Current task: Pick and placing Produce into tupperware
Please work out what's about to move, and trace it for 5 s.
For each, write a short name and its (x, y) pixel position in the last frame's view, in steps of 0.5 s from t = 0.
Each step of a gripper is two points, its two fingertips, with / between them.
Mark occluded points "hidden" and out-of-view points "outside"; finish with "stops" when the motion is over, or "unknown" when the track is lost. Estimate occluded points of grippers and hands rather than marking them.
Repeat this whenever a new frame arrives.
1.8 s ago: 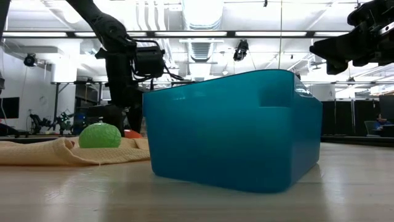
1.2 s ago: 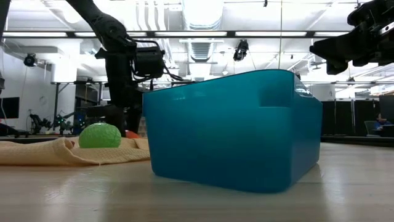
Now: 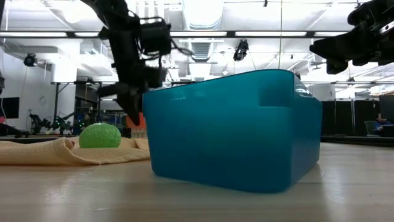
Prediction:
orange toy carrot: (136, 121) (174, 73) (211, 23) (240, 17) (256, 37) (253, 55) (251, 65) hidden hidden hidden hidden
robot's left gripper: (145, 114)/(139, 118) (177, 85)/(173, 86) (217, 10)/(212, 4) (248, 8)/outside (264, 36)/(260, 24) (259, 47)/(253, 34) (258, 55)/(250, 33) (242, 22)/(232, 1) (207, 42)/(207, 37) (121, 85)/(122, 82) (83, 122)/(71, 126)

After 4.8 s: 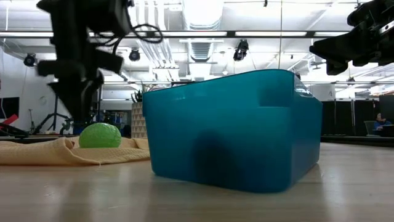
dark red cherry: (70, 145) (70, 145) (70, 145) (70, 145) hidden (71, 139) (126, 86) (181, 32) (218, 57) (243, 64) hidden
robot's left gripper: (91, 113)/(85, 116) (84, 127)/(71, 132) (81, 134)/(67, 139) (78, 136)/(69, 139) (72, 143)/(68, 145) (76, 139)/(75, 139) (121, 109)/(120, 109) (186, 33)/(185, 32) (226, 50)/(225, 48) (247, 64)/(246, 62) (248, 63)/(245, 59)

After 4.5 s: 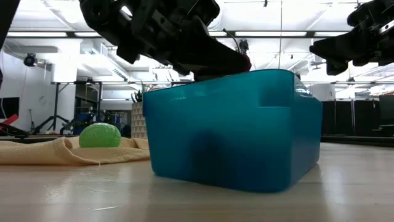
green lime: (100, 137) (100, 137) (100, 137) (100, 137) (100, 137) (100, 137) (100, 137) (102, 137) (107, 132) (117, 120) (170, 79)
robot's left gripper: (247, 64)/(246, 62) (248, 63)/(245, 59) (212, 83)/(207, 78) (151, 54)/(145, 49) (132, 98)/(108, 93) (115, 134)/(85, 137) (122, 137)/(94, 141) (123, 137)/(97, 140) (121, 137)/(102, 140) (132, 119)/(115, 121) (178, 80)/(167, 78)

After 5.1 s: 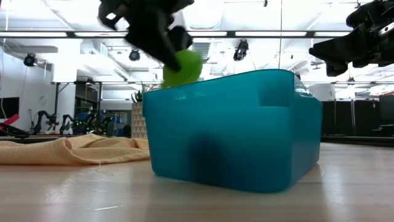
green lime: (182, 70) (227, 60) (261, 53) (255, 56) (252, 59) hidden hidden hidden hidden hidden hidden
robot's left gripper: (190, 70)/(180, 68) (245, 26)/(240, 18) (267, 55)/(263, 51) (263, 61)/(249, 62) (260, 66)/(245, 67) (262, 63)/(247, 64) (271, 50)/(255, 50) outside outside outside outside

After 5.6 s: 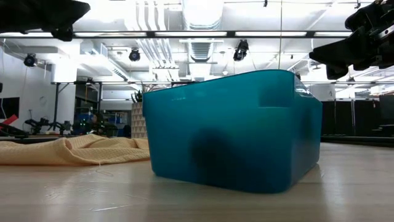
robot's left gripper: (91, 10)/(91, 10) (92, 35)/(92, 35) (94, 53)/(94, 53) (92, 53)/(92, 53) (91, 54)/(91, 54) (92, 56)/(92, 56) stops
robot's right gripper: (311, 54)/(309, 56) (311, 54)/(309, 56) (312, 56)/(309, 58) (314, 56)/(311, 58) (313, 65)/(310, 67) (312, 63)/(309, 65) (313, 56)/(310, 58) (314, 50)/(311, 53) stops

